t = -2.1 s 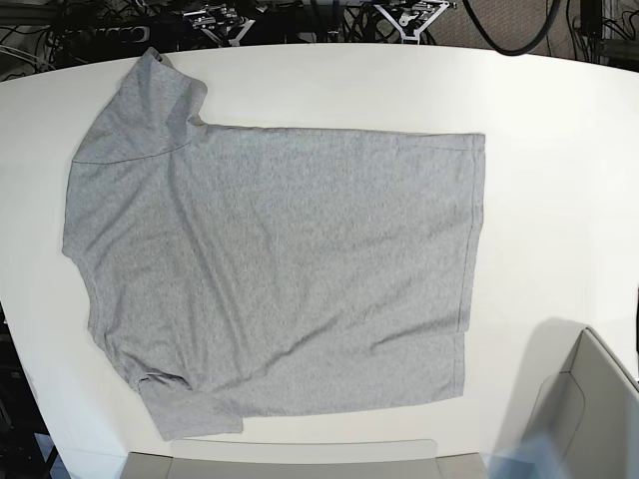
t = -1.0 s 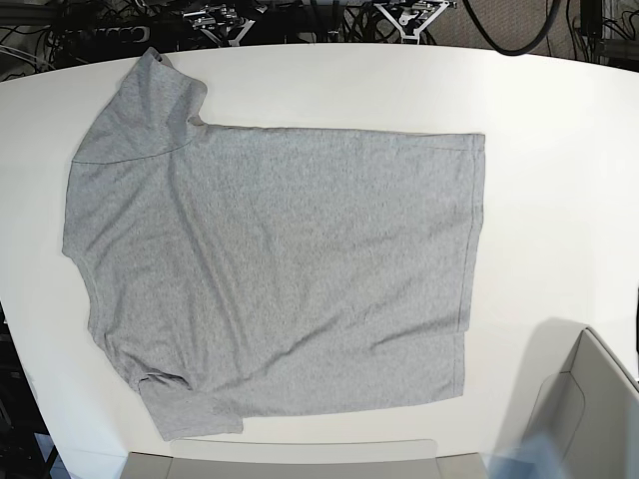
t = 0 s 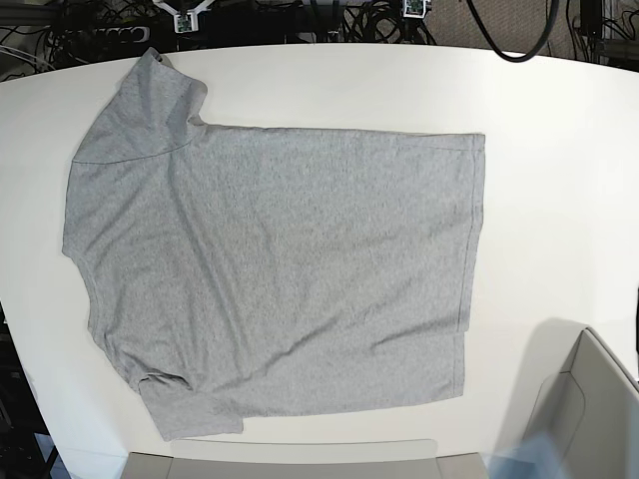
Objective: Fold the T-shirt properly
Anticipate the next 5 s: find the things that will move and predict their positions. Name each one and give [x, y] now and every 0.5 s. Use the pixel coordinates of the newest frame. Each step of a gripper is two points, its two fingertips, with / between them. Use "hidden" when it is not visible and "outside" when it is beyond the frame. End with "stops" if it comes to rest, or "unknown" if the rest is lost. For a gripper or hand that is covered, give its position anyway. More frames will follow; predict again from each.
robot's left gripper: [405, 26]/[404, 26] [412, 5]/[412, 5] outside [453, 9]/[447, 9] [456, 11]/[448, 11] [459, 12]/[450, 11] [459, 14]/[450, 13] [465, 25]/[456, 24] [466, 99]/[445, 98] [474, 146]/[459, 149] [494, 143]/[478, 150]
robot's right gripper: [203, 36]/[203, 36] [195, 14]/[195, 14] [209, 7]/[209, 8] [151, 33]/[148, 34] [120, 63]/[104, 59] [121, 94]/[108, 86] [124, 96]/[115, 84] [134, 113]/[125, 101] stops

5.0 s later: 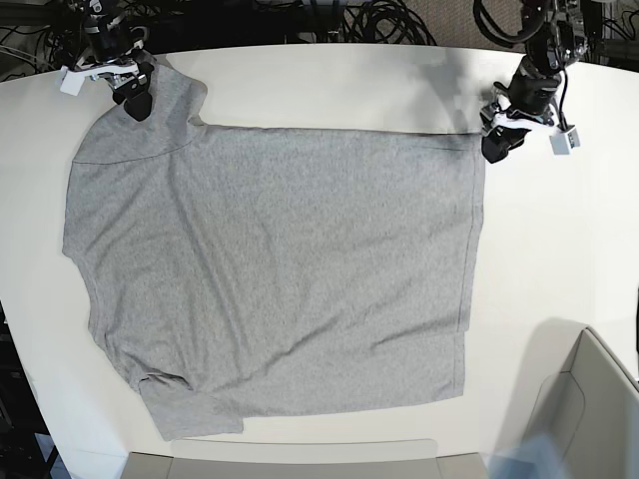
grey T-shirt: [268, 259] [267, 260] [267, 260] [272, 252] [280, 239] [288, 236] [290, 253] [291, 278] [291, 285] [291, 289] [291, 292]
robot's left gripper: [494, 143]/[478, 150] [485, 134]/[469, 139] [461, 140]/[447, 143] [453, 140]/[451, 140] [481, 112]/[479, 113] [489, 102]/[488, 103] [493, 137]/[491, 137] [506, 175]/[504, 176] [519, 219]/[517, 219] [501, 234]/[499, 234] [489, 245]/[488, 246]
robot's right gripper: [139, 113]/[128, 102] [139, 113]/[128, 102] [140, 112]/[129, 102] [143, 101]/[142, 101] [116, 91]/[116, 90] [124, 110]/[123, 109] [104, 156]/[103, 156] [103, 204]/[101, 203] [98, 230]/[96, 229] [116, 260]/[115, 260] [122, 279]/[121, 278]

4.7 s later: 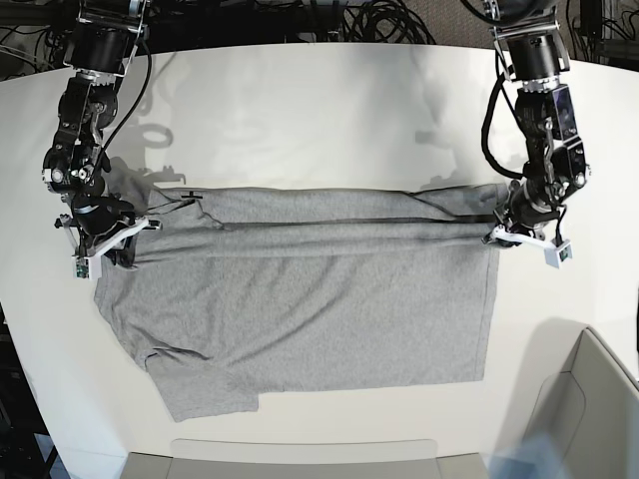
grey T-shirt: [291, 290] [291, 293] [292, 296] [292, 296] [291, 296] [290, 295] [290, 296] [290, 296] [291, 296] [291, 296] [298, 278]
robot's left gripper: [497, 236]/[495, 237] [488, 251]/[486, 252] [490, 259]/[488, 260] [482, 260]/[476, 262] [486, 262]/[469, 267] [483, 246]/[465, 250] [489, 236]/[472, 241] [511, 218]/[495, 228] [512, 204]/[493, 213] [477, 208]/[469, 211] [495, 192]/[493, 192]
robot's right gripper: [123, 263]/[122, 262] [127, 277]/[126, 276] [124, 295]/[123, 295] [136, 303]/[131, 303] [103, 308]/[81, 301] [85, 202]/[68, 197] [105, 221]/[89, 216] [109, 221]/[92, 217] [109, 221]/[92, 217] [108, 219]/[104, 218] [85, 209]/[83, 209]

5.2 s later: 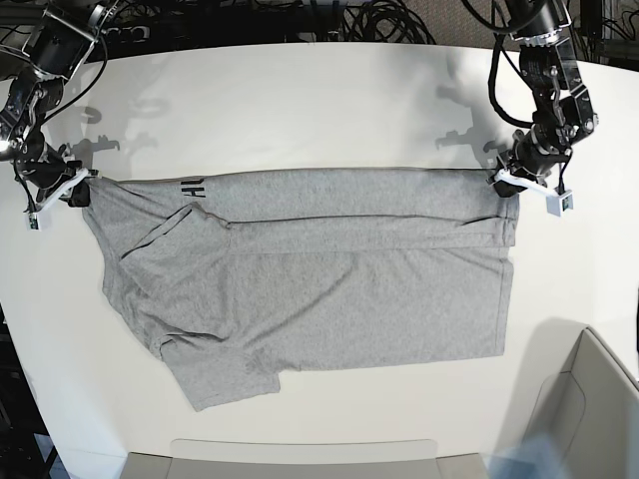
grey T-shirt: [301, 270] [305, 252] [301, 221] [318, 195] [318, 195] [319, 194] [319, 194] [318, 194] [315, 189] stops
robot's left gripper: [495, 187]/[493, 187] [500, 145]/[498, 146] [508, 103]/[506, 103] [526, 74]/[525, 75] [535, 74]/[523, 76] [535, 71]/[521, 73] [566, 99]/[551, 102] [512, 194]/[496, 195] stops
robot's right gripper: [83, 205]/[81, 204] [94, 169]/[92, 170] [78, 142]/[76, 142] [91, 124]/[88, 124] [98, 127]/[90, 128] [100, 129]/[83, 131] [85, 165]/[66, 168] [185, 270]/[166, 278] [210, 238]/[194, 244] [187, 230]/[169, 237] [184, 298]/[160, 306]

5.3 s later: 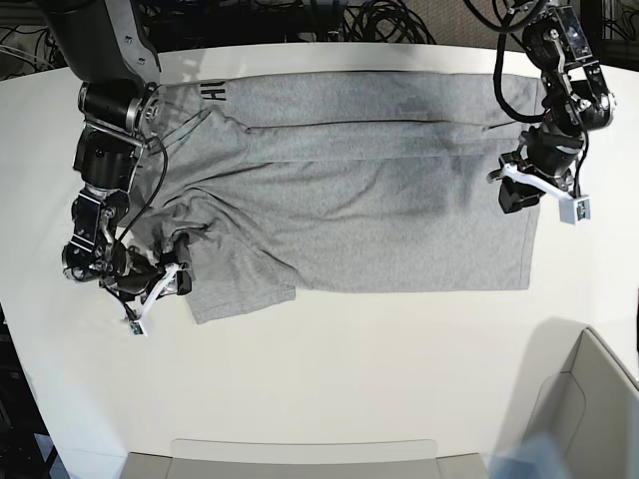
grey T-shirt: [313, 187] [313, 187] [313, 187] [313, 187] [313, 187] [313, 187] [311, 192] [308, 198] [305, 201] [303, 195] [301, 185]
robot's left gripper: [512, 197]/[496, 198] [512, 199]/[496, 201] [537, 266]/[518, 266] [525, 259]/[508, 259] [524, 270]/[507, 271] [503, 272]/[501, 273] [507, 276]/[505, 277] [506, 275]/[505, 276] [514, 268]/[513, 268] [516, 259]/[515, 258] [539, 231]/[537, 230]
robot's right gripper: [185, 292]/[163, 295] [211, 297]/[192, 295] [221, 294]/[202, 293] [221, 294]/[202, 293] [222, 295]/[203, 294] [218, 297]/[216, 297] [212, 351]/[211, 351] [202, 353]/[201, 353] [203, 343]/[202, 344] [191, 330]/[189, 330] [167, 299]/[165, 300]

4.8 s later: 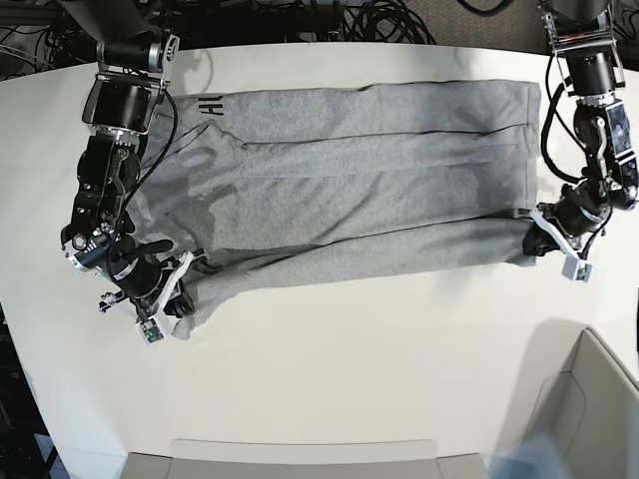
grey T-shirt: [303, 189] [300, 174] [298, 160] [295, 156] [297, 151] stops
robot's left gripper: [522, 243]/[521, 242] [528, 212]/[526, 211] [518, 181]/[516, 180] [524, 159]/[522, 158] [516, 142]/[514, 141] [513, 131]/[511, 130] [509, 130]/[507, 129] [509, 131]/[507, 130] [553, 132]/[534, 129] [568, 149]/[540, 144] [530, 135]/[504, 129]
robot's right gripper: [185, 312]/[183, 312] [151, 286]/[149, 286] [140, 257]/[139, 258] [115, 236]/[114, 236] [122, 203]/[120, 204] [132, 181]/[130, 182] [140, 158]/[138, 159] [148, 146]/[146, 146] [152, 146]/[143, 149] [159, 151]/[149, 155] [163, 151]/[153, 155]

